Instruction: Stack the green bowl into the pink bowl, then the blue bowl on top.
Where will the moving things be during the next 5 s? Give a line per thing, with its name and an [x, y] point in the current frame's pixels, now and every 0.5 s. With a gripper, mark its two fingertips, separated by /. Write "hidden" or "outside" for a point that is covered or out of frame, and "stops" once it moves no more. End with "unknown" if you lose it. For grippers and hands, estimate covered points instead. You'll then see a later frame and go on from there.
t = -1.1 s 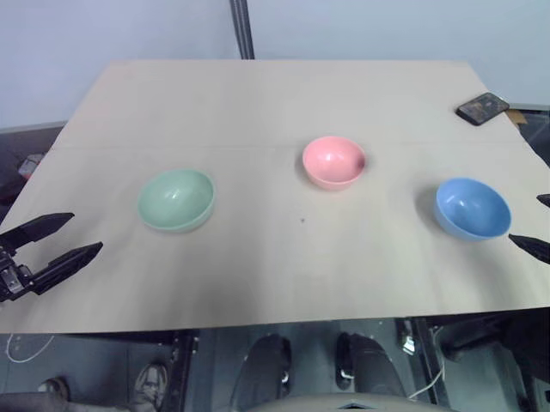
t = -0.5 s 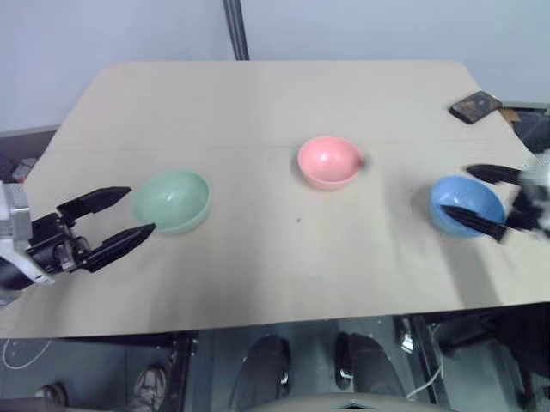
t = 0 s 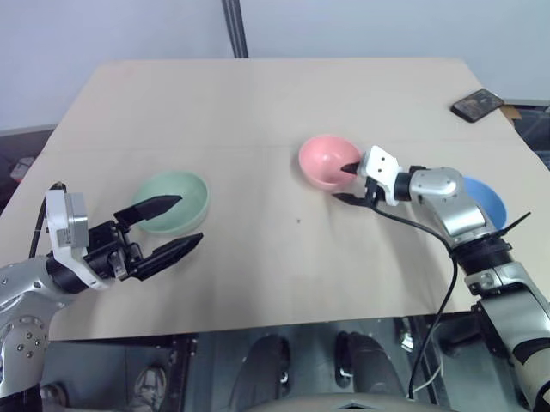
pink bowl: [331, 162] [320, 179] [306, 200] [316, 206] [312, 207] [312, 207] [314, 208] [315, 207] [311, 204] stops
green bowl: [174, 201] [174, 201] [174, 201] [175, 201] [181, 193] [232, 178] [306, 185] [319, 205] [312, 202] stops
blue bowl: [471, 209] [471, 209] [471, 209] [471, 209] [471, 209] [471, 209] [471, 209] [473, 207] [477, 202] [394, 196] [316, 191]
left gripper: [182, 197]/[204, 234] [175, 201]/[203, 232] [168, 203]/[202, 226] [175, 201]/[203, 231] [190, 210]/[203, 220] [241, 202]/[251, 209] [291, 189]/[297, 211] [280, 175]/[283, 213] [253, 173]/[260, 211] [242, 179]/[253, 212] [233, 185]/[247, 215]
right gripper: [340, 168]/[332, 195] [333, 181]/[330, 205] [325, 190]/[325, 224] [339, 174]/[333, 218] [353, 163]/[343, 207] [382, 161]/[366, 202] [430, 170]/[404, 202] [453, 188]/[426, 208] [454, 207]/[437, 214] [379, 210]/[368, 220] [310, 214]/[303, 227]

